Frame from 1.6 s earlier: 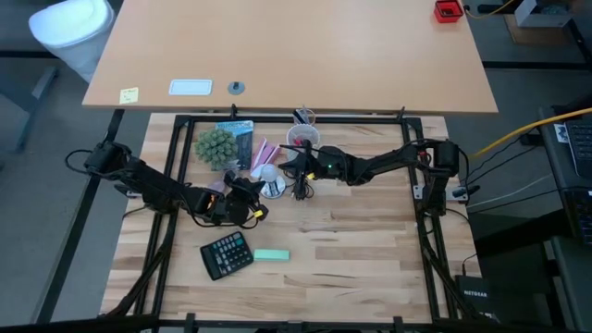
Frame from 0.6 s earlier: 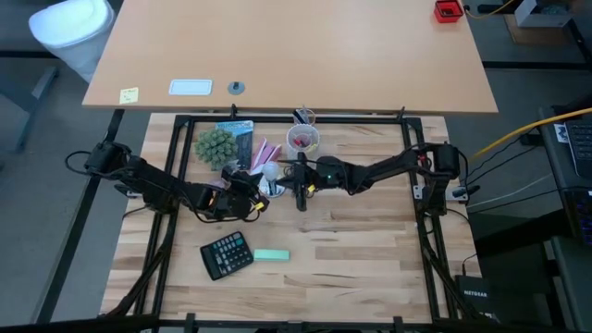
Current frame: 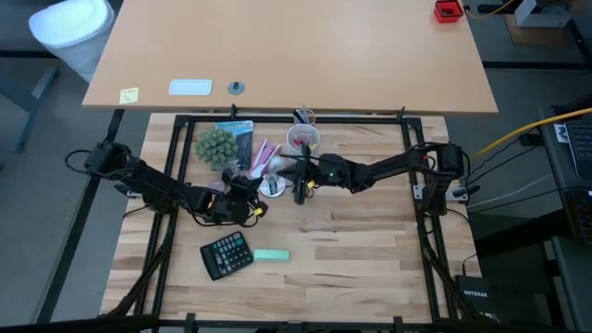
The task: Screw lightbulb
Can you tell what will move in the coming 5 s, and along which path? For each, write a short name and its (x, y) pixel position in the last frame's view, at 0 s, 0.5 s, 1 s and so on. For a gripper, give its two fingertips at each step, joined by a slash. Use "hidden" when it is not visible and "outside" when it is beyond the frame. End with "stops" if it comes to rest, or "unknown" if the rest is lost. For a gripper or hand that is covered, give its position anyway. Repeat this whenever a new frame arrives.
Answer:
round silver lamp socket: (272, 185) (272, 185) (273, 185) (273, 185) (273, 185) (273, 185) (273, 186) (275, 192) (278, 198) stops
robot's left gripper: (263, 178)/(263, 178) (262, 178)/(262, 178) (259, 166)/(260, 166) (254, 163)/(254, 163) (254, 159)/(254, 160) (259, 171)/(259, 171) (268, 173)/(268, 173) (271, 184)/(271, 184) (271, 194)/(271, 194) (271, 183)/(271, 183) (276, 166)/(276, 166)
robot's right gripper: (277, 172)/(277, 171) (278, 172)/(278, 171) (284, 160)/(285, 160) (287, 159)/(289, 156) (284, 162)/(290, 157) (282, 174)/(288, 167) (281, 180)/(287, 172) (281, 180)/(287, 172) (281, 181)/(286, 173) (281, 182)/(286, 174) (289, 186)/(293, 177)

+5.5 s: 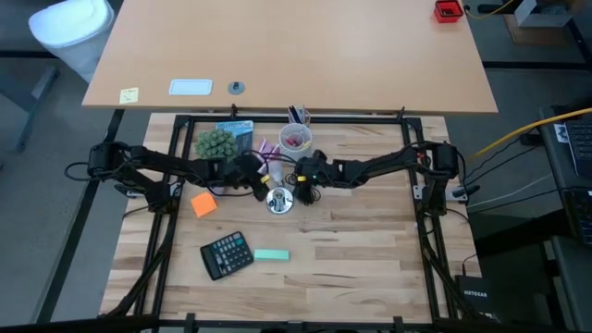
white lightbulb: (276, 172) (276, 172) (277, 172) (280, 171) (280, 170) (280, 169) (280, 168) (277, 161) (270, 161) (253, 175) (246, 188)
robot's left gripper: (268, 178)/(268, 178) (268, 178)/(269, 178) (271, 181)/(277, 182) (276, 182)/(282, 182) (274, 178)/(280, 178) (276, 178)/(281, 179) (278, 174)/(282, 175) (274, 170)/(278, 171) (266, 171)/(268, 175) (251, 184)/(253, 188) (247, 196)/(250, 200)
robot's right gripper: (291, 178)/(297, 169) (289, 181)/(293, 171) (286, 181)/(291, 171) (284, 184)/(288, 174) (281, 185)/(285, 176) (281, 186)/(285, 176) (288, 182)/(293, 172) (292, 178)/(296, 169) (294, 171)/(299, 161) (306, 161)/(311, 151) (310, 158)/(316, 147)

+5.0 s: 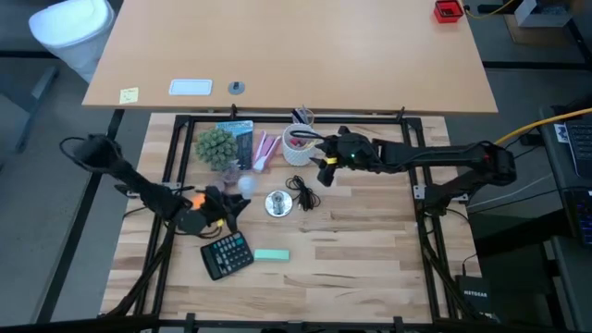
white lightbulb: (246, 188) (266, 192) (273, 195) (271, 197) (275, 195) (280, 193) stops
robot's left gripper: (247, 196)/(250, 200) (263, 196)/(267, 200) (278, 195)/(281, 200) (269, 197)/(270, 203) (276, 191)/(276, 197) (280, 195)/(280, 201) stops
robot's right gripper: (310, 158)/(316, 147) (304, 153)/(310, 142) (294, 166)/(298, 155) (289, 165)/(293, 155) (287, 167)/(290, 156) (287, 167)/(290, 156) (286, 179)/(288, 168) (285, 182)/(288, 171) (284, 183)/(287, 171) (284, 185)/(284, 181) (285, 186)/(285, 184)

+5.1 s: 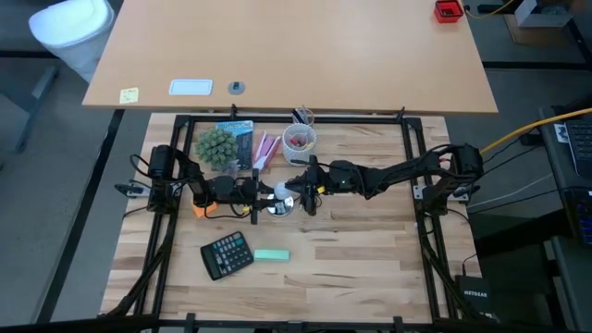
robot's left gripper: (281, 196)/(281, 203) (281, 196)/(281, 203) (281, 196)/(281, 202) (281, 192)/(281, 203) (281, 189)/(281, 202) (280, 187)/(282, 199) (281, 187)/(282, 199) (279, 188)/(280, 200) (276, 190)/(277, 200) (275, 186)/(276, 197) (267, 190)/(268, 200)

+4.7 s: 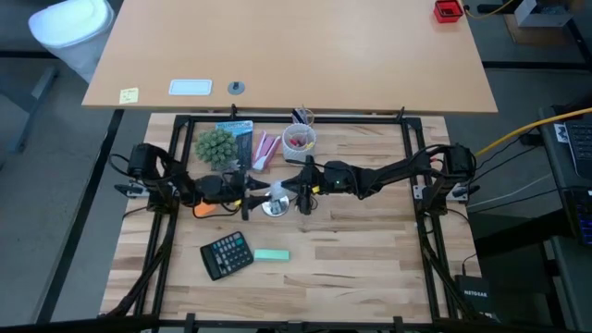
robot's left gripper: (271, 187)/(272, 197) (266, 192)/(267, 202) (271, 194)/(273, 203) (279, 196)/(280, 200) (277, 197)/(277, 199) (274, 200)/(274, 201) (277, 197)/(277, 197) (277, 192)/(277, 192) (275, 187)/(275, 187) stops

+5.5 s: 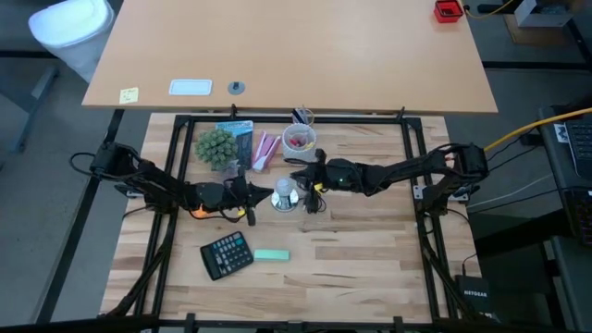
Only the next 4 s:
robot's left gripper: (274, 190)/(274, 190) (274, 195)/(274, 195) (278, 204)/(278, 204) (277, 193)/(277, 193) (277, 191)/(277, 191) (274, 184)/(274, 184) (273, 183)/(273, 183) (274, 190)/(274, 190) (274, 195)/(274, 195)
robot's right gripper: (290, 177)/(290, 175) (290, 180)/(291, 178) (290, 180)/(291, 178) (291, 180)/(291, 178) (291, 185)/(291, 183) (291, 194)/(291, 192) (292, 196)/(292, 194) (302, 179)/(302, 177) (293, 177)/(293, 175)

